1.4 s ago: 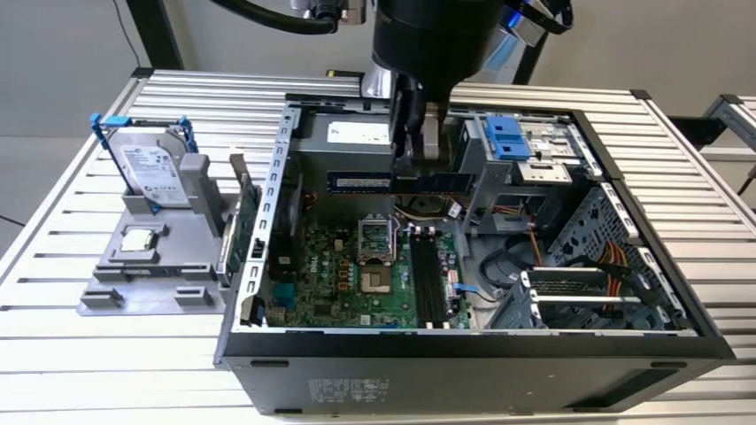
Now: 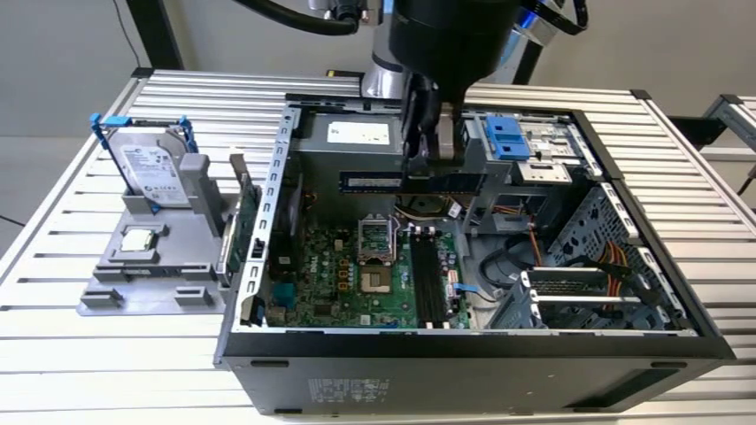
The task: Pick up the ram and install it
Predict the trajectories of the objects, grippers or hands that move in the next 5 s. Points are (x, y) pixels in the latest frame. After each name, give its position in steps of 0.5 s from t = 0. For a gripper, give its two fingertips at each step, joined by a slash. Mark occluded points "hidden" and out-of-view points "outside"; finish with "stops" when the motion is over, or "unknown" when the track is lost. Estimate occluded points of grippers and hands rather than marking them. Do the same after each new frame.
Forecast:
dark blue RAM stick: (412, 183) (418, 182) (423, 181) (428, 179) (433, 178) (435, 176) (437, 175) stops
gripper: (410, 186)/(410, 186) (423, 186)/(423, 186) (432, 185)/(432, 185) (433, 184)/(433, 184) (433, 182)/(433, 182) (433, 181)/(433, 181) (434, 181)/(434, 181) (436, 175)/(436, 175) stops

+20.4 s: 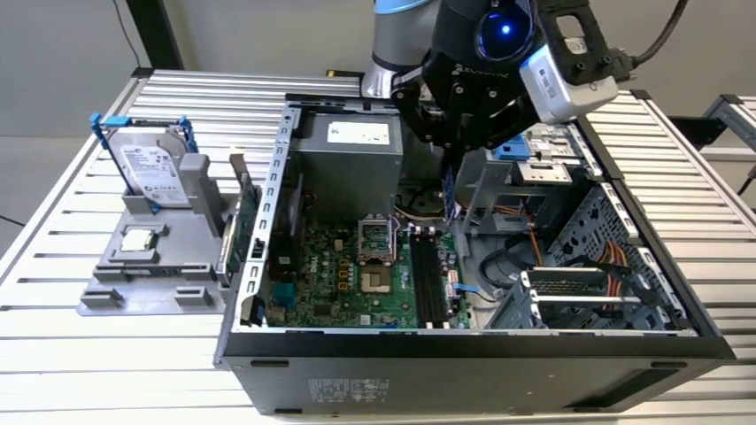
dark blue RAM stick: (449, 179) (454, 179) (459, 178) (465, 179) (467, 180) (468, 180) (468, 183) (469, 187) (469, 190) (469, 193) (469, 196)
gripper: (446, 172)/(446, 172) (450, 173)/(450, 173) (457, 173)/(457, 173) (462, 174)/(462, 174) (463, 174)/(463, 174) (464, 174)/(464, 174) (466, 176)/(466, 176) (467, 180)/(467, 180) (467, 183)/(467, 183) stops

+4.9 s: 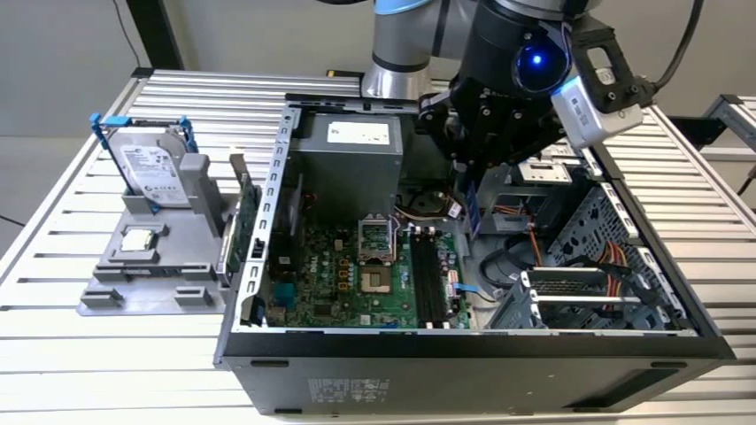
dark blue RAM stick: (469, 196) (469, 197) (468, 199) (467, 205) (465, 210) (464, 216) (462, 222) (460, 227) (458, 232) (456, 237) (454, 244)
gripper: (467, 187)/(467, 187) (467, 188)/(467, 188) (466, 188)/(466, 188) (465, 192)/(465, 192) (463, 198)/(463, 198) (461, 203)/(461, 203) (459, 208)/(459, 208) (458, 213)/(458, 213) (456, 217)/(456, 217) (454, 222)/(454, 222) (453, 227)/(453, 227)

